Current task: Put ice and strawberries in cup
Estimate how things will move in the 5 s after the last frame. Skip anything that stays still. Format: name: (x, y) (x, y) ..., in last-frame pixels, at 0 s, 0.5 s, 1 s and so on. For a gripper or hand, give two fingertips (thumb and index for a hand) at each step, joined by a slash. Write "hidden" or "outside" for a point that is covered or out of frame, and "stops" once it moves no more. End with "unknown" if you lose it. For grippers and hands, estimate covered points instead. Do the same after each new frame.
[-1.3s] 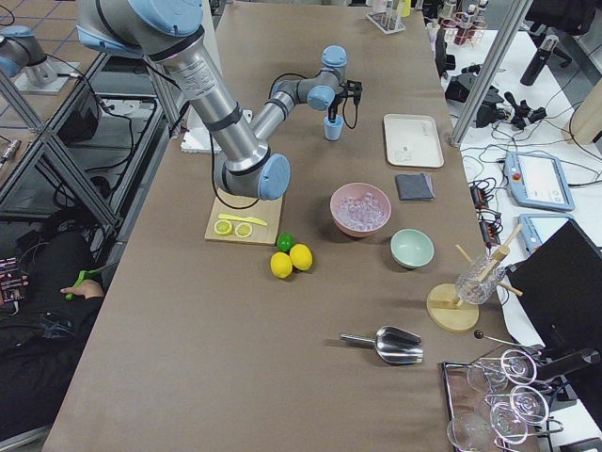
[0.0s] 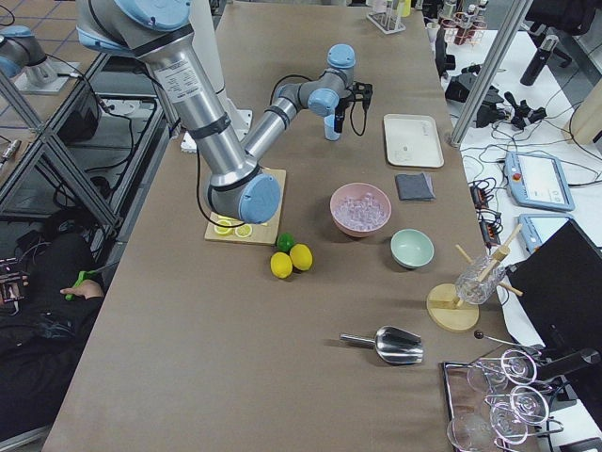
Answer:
left gripper (near arm): (338, 133)/(339, 131) (340, 148)/(341, 146) (342, 154)/(343, 152) (343, 160)/(345, 158) (344, 163)/(346, 161) stops
right gripper (far arm): outside (350, 18)/(351, 15) (344, 34)/(345, 31) (338, 52)/(339, 48) (336, 61)/(337, 58) (341, 57)/(342, 54) (346, 52)/(348, 50) (348, 54)/(350, 52) (343, 72)/(345, 70) (339, 89)/(340, 87) (338, 101)/(339, 99)

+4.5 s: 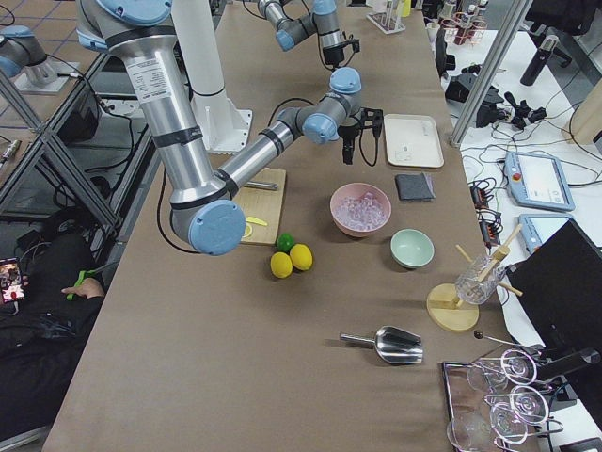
left gripper (near arm): (348, 165)/(349, 163) (348, 165)/(349, 163) (348, 165)/(349, 163) (348, 166)/(349, 164) (351, 182)/(352, 180) (356, 206)/(358, 204) (358, 233)/(360, 231) (341, 278)/(343, 276) (323, 322)/(325, 320) (315, 341)/(317, 339) (311, 344)/(313, 342)
right gripper (far arm): (339, 89)/(340, 87) (338, 100)/(339, 98) (335, 107)/(336, 105) (333, 112)/(334, 110) (341, 101)/(342, 98) (356, 80)/(357, 77) (368, 62)/(370, 58) outside outside outside outside
human hand: (76, 283)/(62, 291) (74, 284)/(60, 293) (73, 286)/(59, 295) (72, 288)/(58, 298) (72, 287)/(58, 298) (73, 286)/(60, 297) (74, 285)/(62, 295) (76, 282)/(64, 291) (78, 280)/(67, 287) (80, 278)/(72, 282) (81, 278)/(80, 275)

